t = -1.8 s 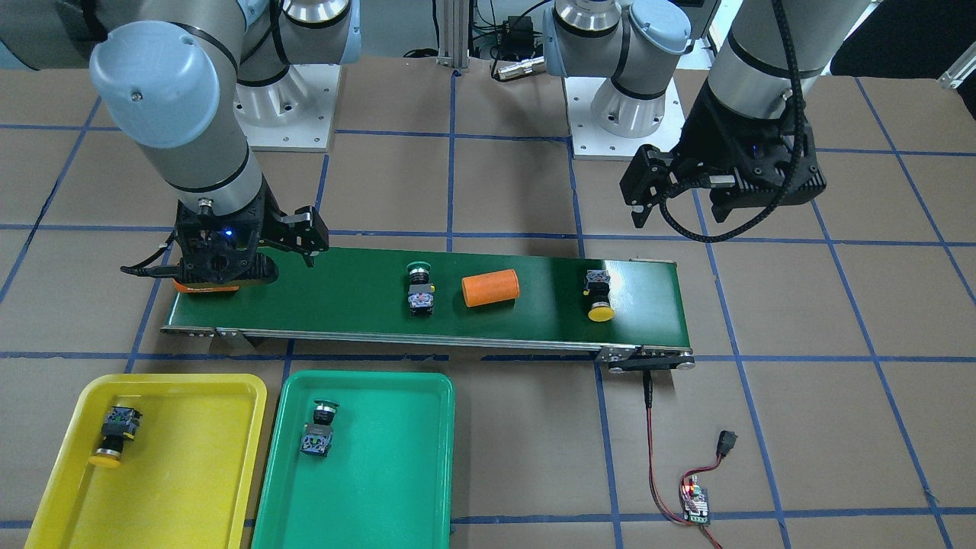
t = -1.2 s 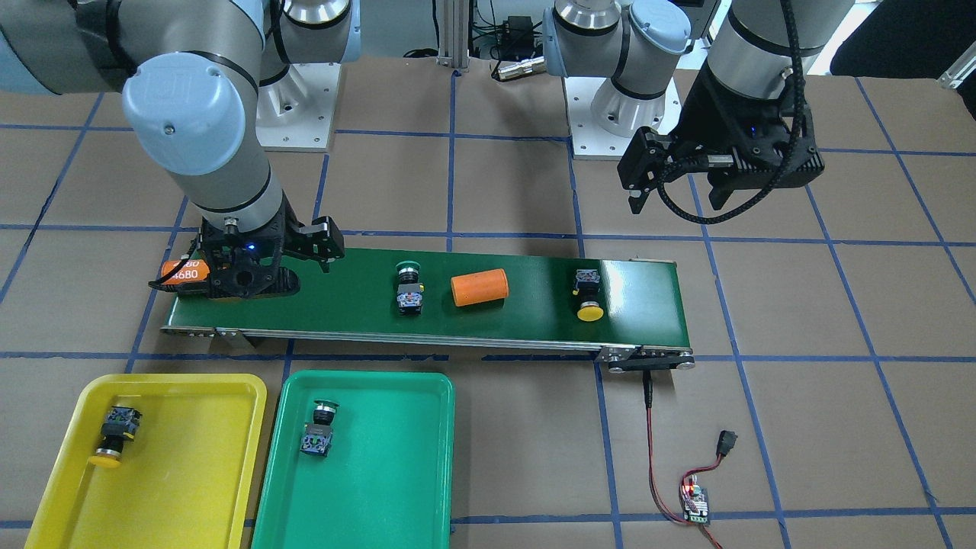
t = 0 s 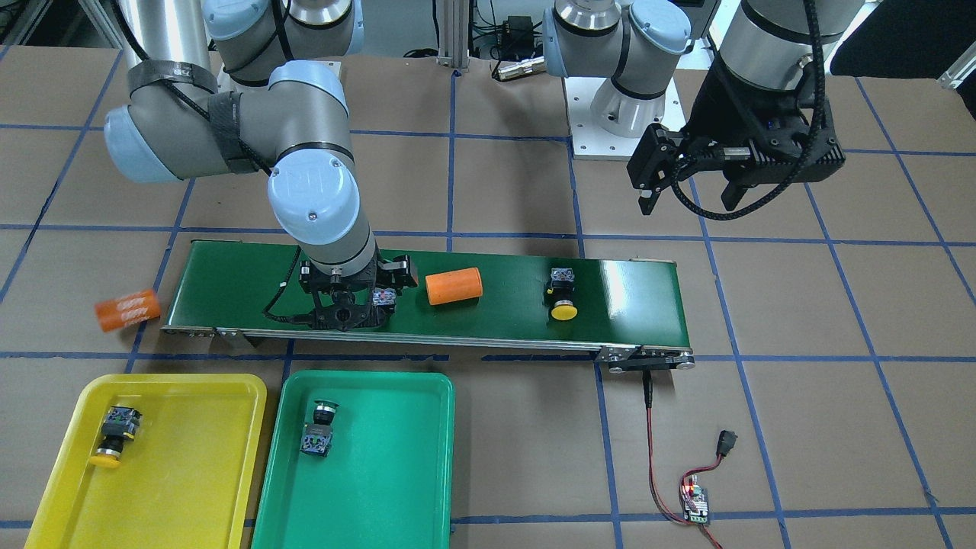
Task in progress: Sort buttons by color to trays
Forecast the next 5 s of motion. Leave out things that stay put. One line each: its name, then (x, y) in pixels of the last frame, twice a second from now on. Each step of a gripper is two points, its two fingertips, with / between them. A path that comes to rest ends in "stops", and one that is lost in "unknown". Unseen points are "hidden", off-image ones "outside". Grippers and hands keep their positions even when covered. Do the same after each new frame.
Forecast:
green-capped push button: (384, 288) (374, 308) (363, 328) (353, 348) (353, 390) (355, 432) (355, 456) stops
yellow-capped push button: (563, 294) (552, 294) (542, 293) (531, 293) (521, 292) (511, 292) (500, 291) (490, 291) (479, 290) (468, 290) (457, 290)
plain orange cylinder: (453, 285) (442, 285) (432, 285) (422, 285) (411, 285) (401, 284) (390, 284) (379, 284) (368, 282) (358, 282) (348, 282)
orange cylinder with white digits: (128, 310) (122, 314) (116, 319) (110, 323) stops
robot's right gripper: (395, 289)/(337, 292) (393, 286)/(339, 289) (372, 296)/(347, 297) (348, 373)/(319, 373) (355, 449)/(327, 450) (376, 438)/(319, 440) (355, 350)/(284, 350) (328, 257)/(255, 254) (329, 255)/(258, 251) (332, 269)/(264, 265) (331, 275)/(262, 271)

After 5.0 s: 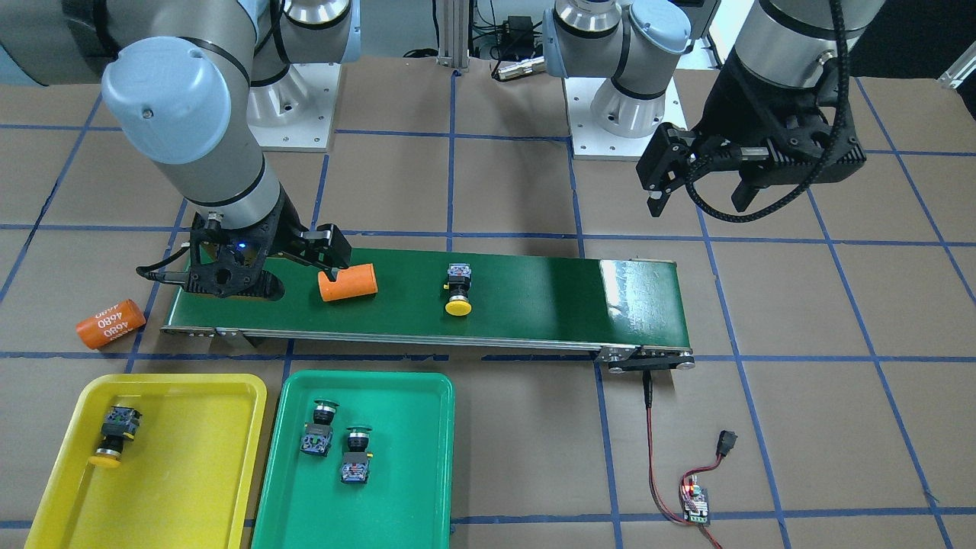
yellow-capped push button: (458, 290) (447, 289) (436, 289) (424, 288) (413, 287) (401, 287) (390, 287) (379, 287) (367, 287) (355, 292) (344, 300)
plain orange cylinder: (348, 282) (336, 282) (325, 281) (313, 280) (302, 280) (291, 279) (279, 278) (266, 278) (253, 278) (241, 277) (229, 277)
robot's right gripper: (331, 275)/(262, 271) (330, 275)/(261, 271) (330, 274)/(262, 271) (330, 274)/(261, 271) (330, 273)/(262, 270) (333, 272)/(266, 268) (346, 269)/(280, 267) (369, 271)/(306, 271) (375, 275)/(317, 274) (376, 280)/(322, 280) (358, 285)/(334, 284)

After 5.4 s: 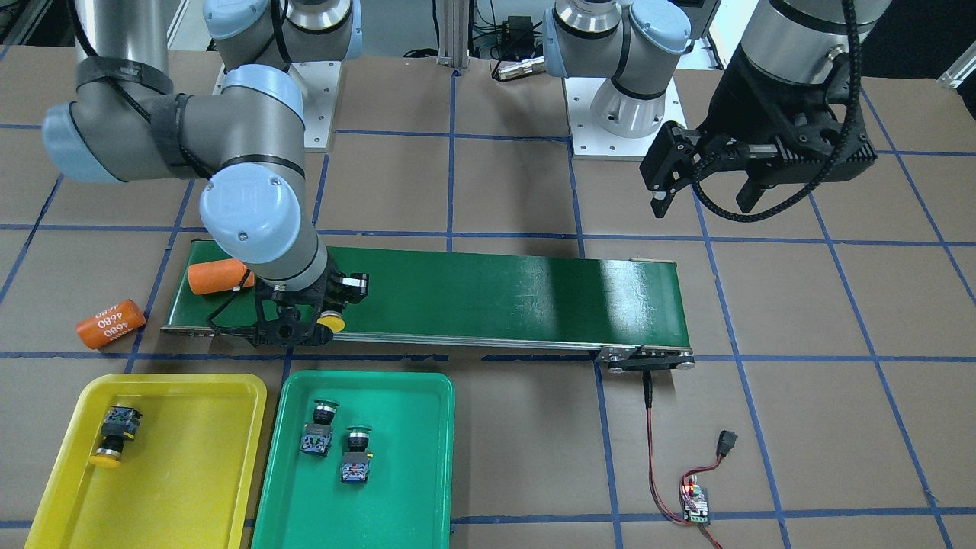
yellow-capped push button: (334, 307) (272, 355) (211, 404) (173, 431) (159, 437) stops
plain orange cylinder: (220, 276) (209, 275) (199, 274) (184, 274) (165, 276) (153, 270) (143, 263) (141, 254) stops
robot's right gripper: (341, 302)/(317, 301) (300, 324)/(275, 321) (232, 398)/(206, 395) (168, 429)/(142, 427) (165, 409)/(116, 405) (216, 308)/(141, 305) (294, 213)/(219, 210) (299, 205)/(224, 203) (288, 185)/(217, 177) (279, 170)/(207, 161) (278, 165)/(207, 156)

